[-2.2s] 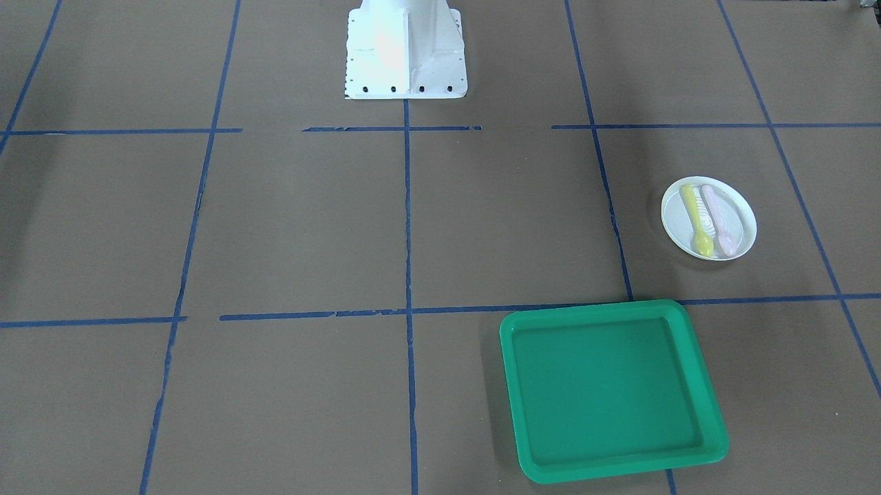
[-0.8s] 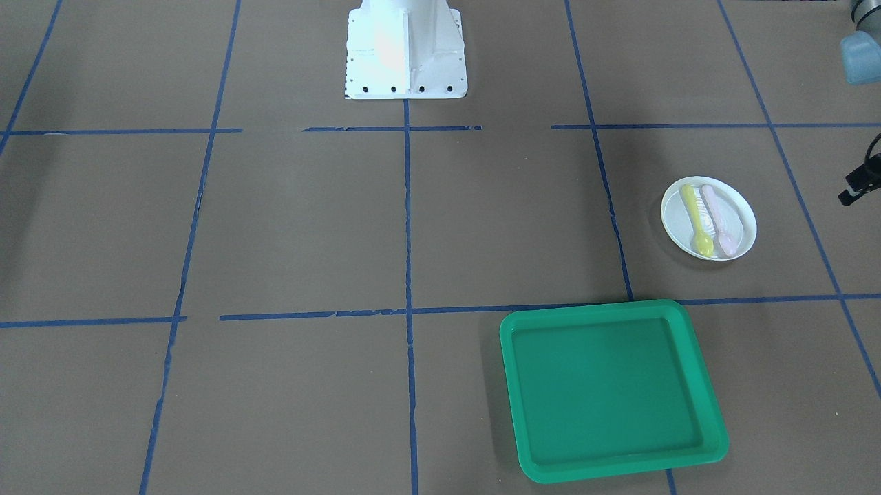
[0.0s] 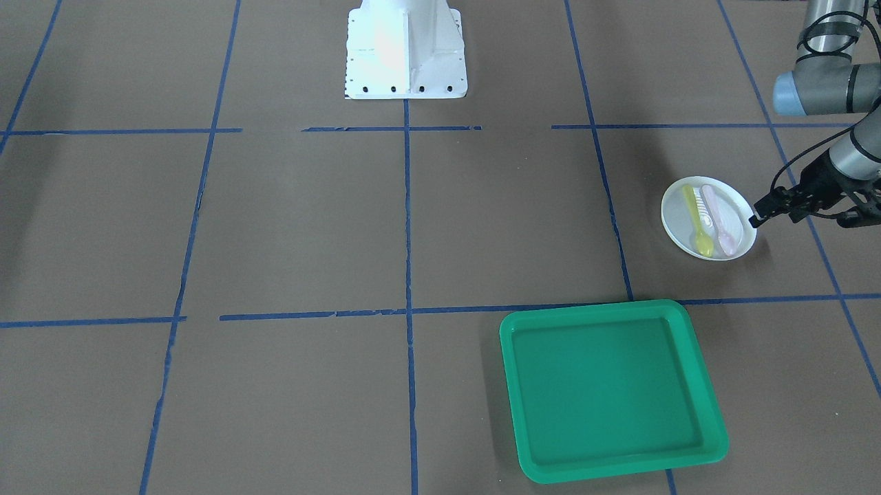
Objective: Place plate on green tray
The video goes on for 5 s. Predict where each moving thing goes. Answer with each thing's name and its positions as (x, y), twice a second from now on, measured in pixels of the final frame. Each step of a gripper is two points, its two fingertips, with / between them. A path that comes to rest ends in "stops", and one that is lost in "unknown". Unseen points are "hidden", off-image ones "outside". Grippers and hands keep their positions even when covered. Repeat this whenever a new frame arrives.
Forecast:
white plate: (709, 219) (709, 219) (709, 219) (712, 216) (724, 202) (737, 188) (743, 193) (735, 218) (703, 270) (671, 322) (642, 364)
yellow spoon: (697, 221) (697, 221) (697, 221) (699, 218) (710, 205) (722, 191) (727, 196) (720, 221) (689, 275) (658, 329) (630, 372)
pink spoon: (719, 221) (719, 221) (719, 221) (721, 219) (731, 206) (740, 194) (746, 199) (739, 223) (709, 274) (678, 324) (650, 365)
black gripper: (750, 217)/(754, 227) (742, 216)/(746, 225) (734, 215)/(739, 224) (733, 212)/(737, 220) (753, 198)/(757, 206) (774, 184)/(777, 193) (783, 188)/(785, 197) (775, 210)/(777, 218) (741, 255)/(745, 263) (708, 300)/(712, 308) (678, 336)/(683, 344)

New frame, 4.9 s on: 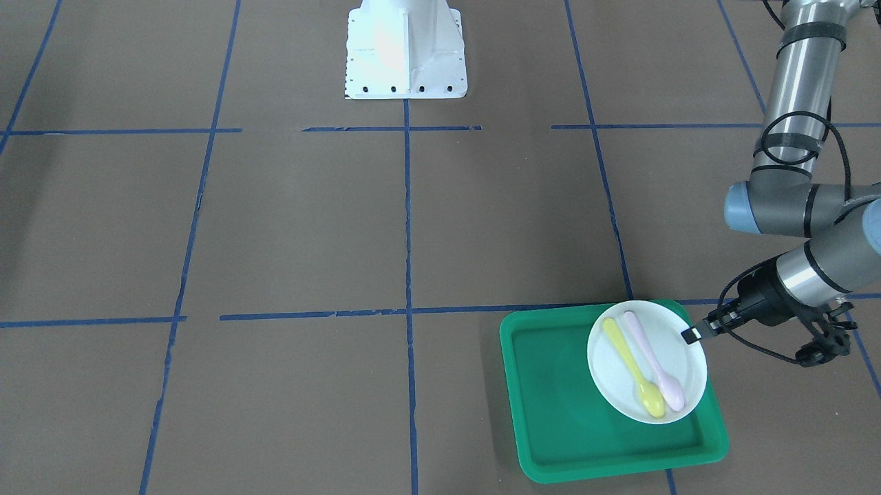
white plate: (647, 362) (627, 371) (608, 380) stops
yellow spoon: (635, 370) (615, 378) (596, 386) stops
pink spoon: (654, 363) (636, 371) (618, 378) stops
black gripper: (683, 334)/(687, 342) (664, 340)/(669, 349) (647, 346)/(651, 354) (644, 337)/(649, 347) (671, 317)/(676, 328) (745, 278)/(750, 288) (820, 239)/(824, 249) outside outside outside outside

